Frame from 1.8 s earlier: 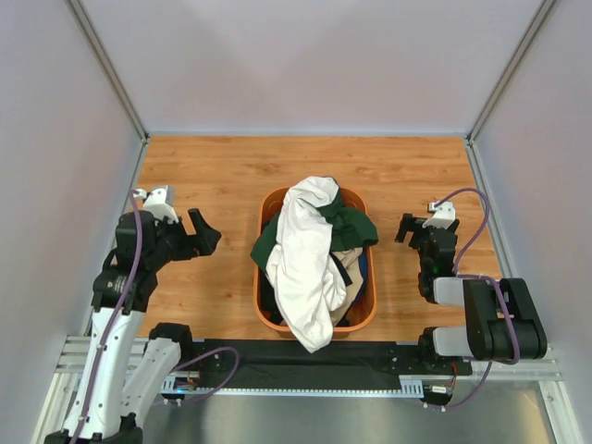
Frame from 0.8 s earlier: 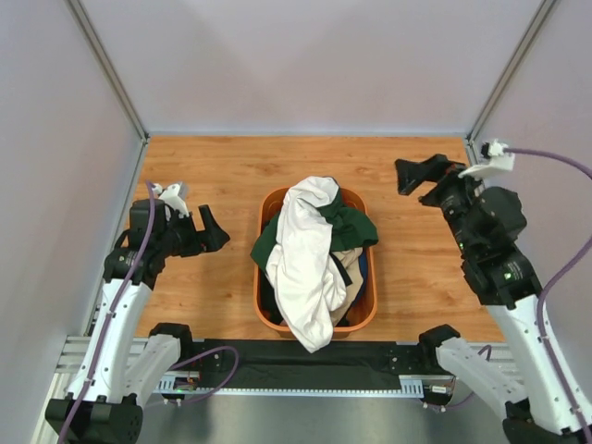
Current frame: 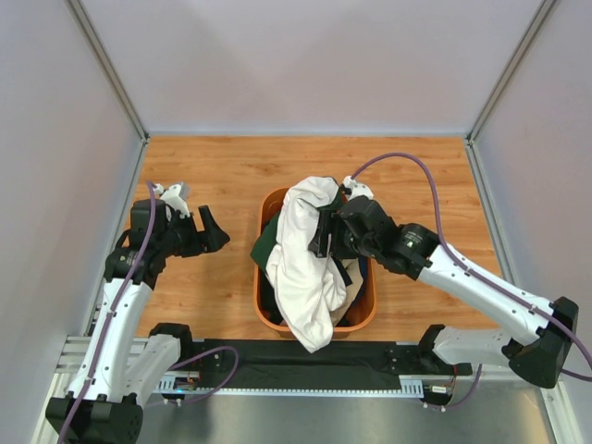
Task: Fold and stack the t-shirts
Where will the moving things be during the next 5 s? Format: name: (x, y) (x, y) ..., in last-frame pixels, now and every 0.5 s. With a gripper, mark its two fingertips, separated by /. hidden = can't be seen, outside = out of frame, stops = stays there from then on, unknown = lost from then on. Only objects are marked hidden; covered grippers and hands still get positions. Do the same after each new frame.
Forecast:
white and green t-shirt: (310, 253) (310, 254) (429, 228) (435, 238) (405, 250) (383, 246) (354, 205) (331, 201) (330, 206) stops
orange bin of clothes: (315, 262) (315, 262) (315, 262) (290, 247) (223, 190) (183, 148) (177, 135) stops
robot's left gripper: (203, 241)/(228, 237) (206, 242)/(227, 238) (246, 246)/(267, 248) (253, 234)/(253, 234) (166, 196)/(166, 196) (166, 163)/(166, 154) (171, 177)/(176, 148) (235, 201)/(260, 190) (240, 224)/(266, 216) (245, 235)/(269, 226) (264, 215)/(264, 215)
robot's right gripper: (310, 247)/(335, 246) (319, 219)/(319, 219) (477, 187)/(477, 187) (479, 201)/(479, 201) (438, 202)/(438, 202) (400, 201)/(400, 201) (378, 98)/(378, 98) (404, 210)/(434, 227) (354, 164)/(382, 173) (337, 165)/(364, 169) (350, 182)/(353, 182)

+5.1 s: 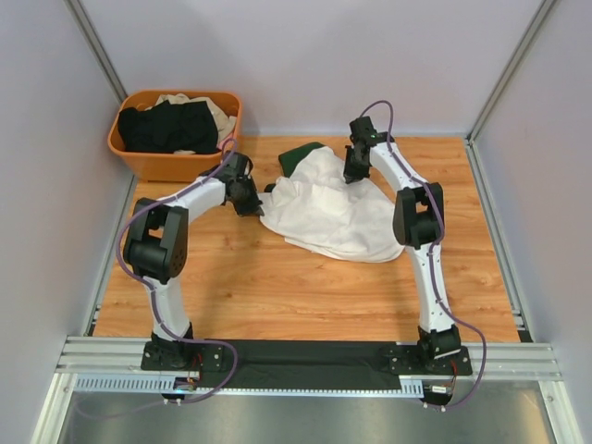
white and green t-shirt: (331, 207) (309, 204) (291, 227) (286, 236) (326, 258) (334, 271) (333, 273) (333, 274) (315, 190) (306, 171) (309, 216)
robot's left gripper: (262, 213)/(262, 213) (246, 181)/(246, 181) (237, 283)/(237, 283) (236, 303)/(236, 303) (242, 272)/(242, 272) (234, 285)/(253, 279) (220, 281)/(239, 269) (230, 291)/(240, 283) (233, 163)/(233, 163) (202, 229)/(214, 222) (206, 287)/(229, 269)
robot's right gripper: (349, 182)/(349, 182) (388, 193)/(388, 193) (334, 189)/(361, 196) (295, 193)/(307, 194) (382, 221)/(382, 221) (371, 224)/(400, 238) (329, 210)/(357, 213) (338, 220)/(338, 220) (368, 108)/(368, 108) (416, 183)/(439, 192) (402, 231)/(428, 250)

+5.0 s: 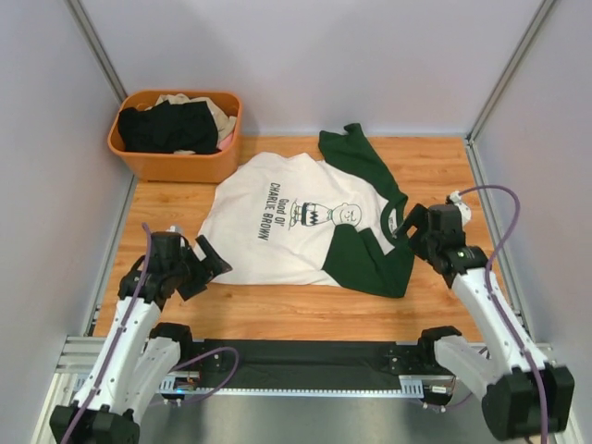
white and green t-shirt: (309, 220) (309, 220) (309, 220) (312, 219) (322, 228) (322, 228) (322, 228) (323, 228) (325, 226) (333, 214) (343, 225)
robot's left gripper: (207, 286)/(230, 267) (200, 268)/(220, 249) (201, 264)/(218, 248) (185, 261)/(199, 245) (195, 280)/(209, 263) (195, 278)/(209, 262) (196, 277)/(209, 262) (202, 280)/(217, 265) (213, 288)/(229, 275) (218, 239)/(218, 239) (164, 181)/(164, 181)
robot's right gripper: (395, 232)/(420, 249) (357, 228)/(376, 234) (368, 237)/(368, 237) (391, 231)/(391, 231) (380, 267)/(392, 270) (373, 257)/(391, 261) (386, 258)/(386, 258) (396, 241)/(396, 241) (399, 244)/(399, 244) (416, 222)/(416, 222) (541, 214)/(541, 214)

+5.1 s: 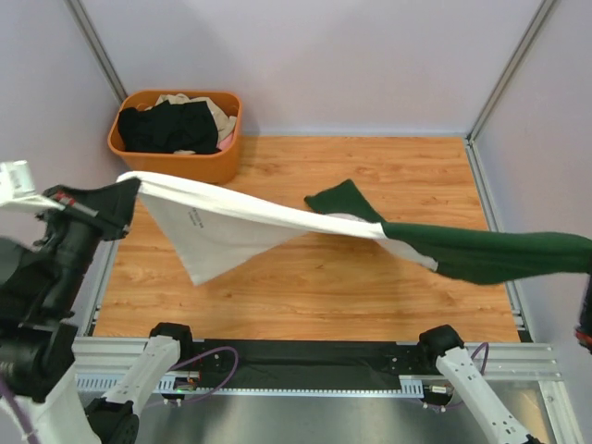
white and green t-shirt: (347, 231) (346, 281) (295, 226) (292, 225) (292, 225) (292, 225) (324, 232) (326, 232) (326, 232) (327, 230) (329, 225)
robot's left gripper: (137, 175)/(137, 175) (135, 98)/(135, 98) (190, 194)/(208, 177) (188, 219)/(211, 201) (191, 260)/(213, 240) (187, 272)/(210, 251) (197, 271)/(219, 254) (213, 297)/(238, 285) (212, 317)/(232, 306) (228, 297)/(228, 297) (213, 259)/(213, 259)
robot's right gripper: outside outside (386, 94)/(414, 94) (377, 146)/(401, 155) (365, 218)/(390, 228) (384, 226)/(384, 227) (425, 232)/(429, 236) (420, 220)/(444, 241) (417, 225)/(442, 245) (410, 231)/(435, 251) (376, 254)/(404, 268)

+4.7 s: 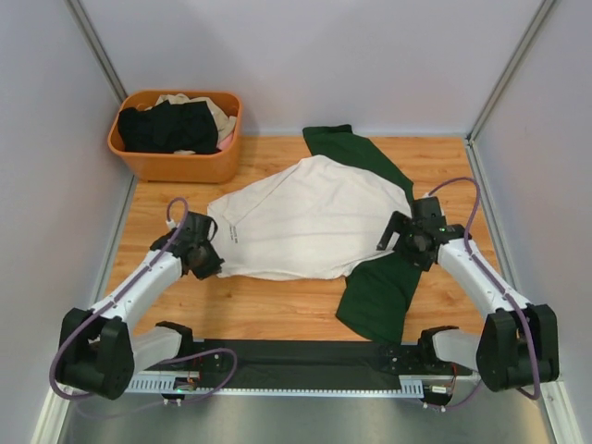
white and green t-shirt: (329, 227) (329, 223) (326, 203) (326, 202) (326, 202) (325, 212) (322, 215) (320, 206) stops
robot's left gripper: (219, 270)/(219, 270) (211, 254)/(211, 254) (202, 214)/(202, 214) (209, 237)/(209, 237) (209, 239)/(209, 239) (208, 249)/(208, 249) (214, 274)/(214, 274) (208, 239)/(208, 239) (201, 247)/(223, 228) (202, 270)/(223, 251) (217, 257)/(226, 248)
robot's right gripper: (381, 248)/(409, 262) (368, 240)/(396, 253) (366, 189)/(392, 200) (377, 252)/(404, 267) (374, 273)/(375, 273) (397, 265)/(397, 265) (409, 284)/(409, 284) (403, 211)/(403, 211) (382, 183)/(408, 198) (404, 238)/(424, 256) (406, 230)/(408, 233)

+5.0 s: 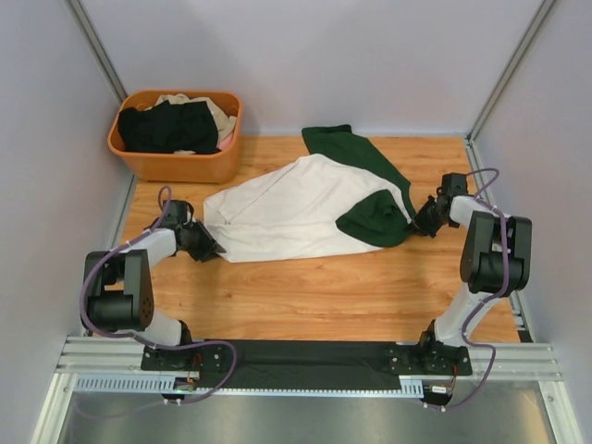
white and green t-shirt: (318, 202) (317, 172) (321, 216) (322, 245) stops
robot's left gripper: (221, 254)/(224, 250) (206, 193)/(206, 193) (217, 293)/(217, 293) (193, 288)/(213, 265) (170, 252)/(198, 240) (171, 248)/(199, 239) (172, 248)/(199, 239) (172, 248)/(199, 239) (183, 240)/(204, 231) (197, 201)/(215, 192) (197, 204)/(218, 194)
robot's right gripper: (406, 230)/(407, 231) (426, 182)/(426, 182) (426, 275)/(426, 275) (428, 257)/(442, 284) (380, 144)/(405, 156) (347, 134)/(371, 139) (345, 143)/(362, 149) (343, 153)/(349, 155) (351, 160)/(351, 160) (352, 134)/(352, 134) (355, 151)/(355, 151)

